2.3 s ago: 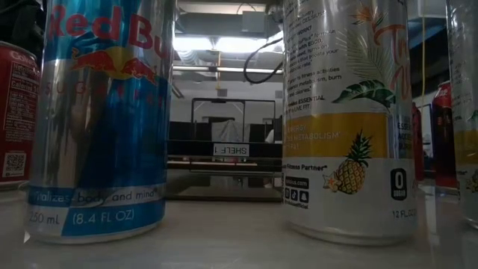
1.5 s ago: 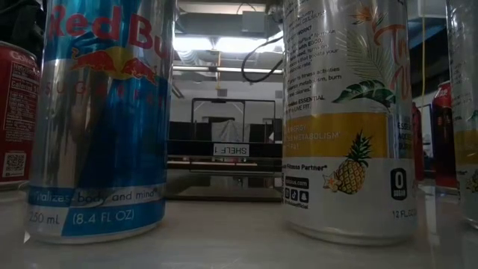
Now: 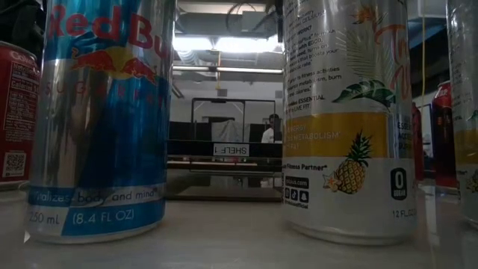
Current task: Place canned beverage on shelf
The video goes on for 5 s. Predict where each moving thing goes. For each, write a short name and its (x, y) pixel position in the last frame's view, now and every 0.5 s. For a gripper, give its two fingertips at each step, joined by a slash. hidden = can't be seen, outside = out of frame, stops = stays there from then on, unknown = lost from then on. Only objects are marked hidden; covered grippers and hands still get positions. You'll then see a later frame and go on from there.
green Sprite can: hidden (267, 106) (269, 118) (264, 121) (259, 122) stops
right gripper: outside (271, 85)/(280, 84) (270, 101)/(279, 101) (263, 108)/(271, 106) (256, 109)/(265, 106) (253, 109)/(262, 106) (252, 108)/(261, 105) (252, 108)/(261, 105) (256, 103)/(264, 99) (261, 95)/(268, 91) outside

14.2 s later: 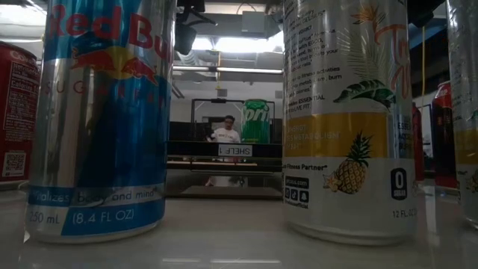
green Sprite can: hidden hidden hidden hidden hidden hidden hidden (190, 87) (205, 94) (207, 117) (212, 116)
left gripper: outside outside outside outside outside outside outside (183, 68)/(188, 64) (200, 80)/(204, 75) (201, 104)/(206, 99) (207, 103)/(211, 99)

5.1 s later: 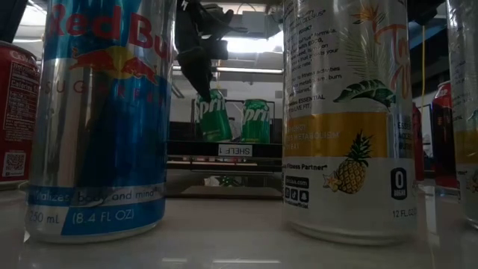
left gripper: (208, 103)/(212, 99) (205, 106)/(210, 101) (205, 108)/(210, 103) (208, 108)/(210, 103) (212, 108)/(211, 102) (216, 108)/(212, 101) (222, 100)/(218, 93) (235, 71)/(240, 65) (227, 39)/(235, 30) outside outside

